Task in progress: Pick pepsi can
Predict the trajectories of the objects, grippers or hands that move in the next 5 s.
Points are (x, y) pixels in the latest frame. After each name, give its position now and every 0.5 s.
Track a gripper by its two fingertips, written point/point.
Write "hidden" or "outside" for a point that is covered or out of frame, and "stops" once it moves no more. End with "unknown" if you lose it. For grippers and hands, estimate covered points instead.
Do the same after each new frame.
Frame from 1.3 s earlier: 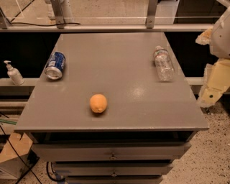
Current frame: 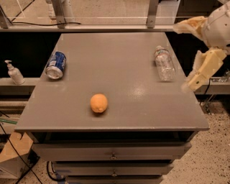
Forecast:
robot gripper: (184, 89)/(174, 28) (174, 87)/(164, 28) (155, 86)/(147, 29) (122, 83)/(120, 32) (96, 82)/(98, 34) (79, 80)/(85, 36) (74, 79)/(82, 36) (69, 78)/(79, 37) (62, 76)/(76, 37) (55, 75)/(70, 40) (49, 74)/(65, 43)

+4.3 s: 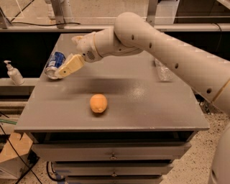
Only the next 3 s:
blue pepsi can: (55, 65) (55, 65) (55, 65) (55, 65) (54, 62) (53, 57) (51, 51)
robot gripper: (57, 75)/(72, 39) (51, 75)/(67, 42) (47, 75)/(63, 45) (48, 77)/(62, 47) (48, 74)/(60, 45) (47, 69)/(57, 41) (46, 64)/(55, 36)

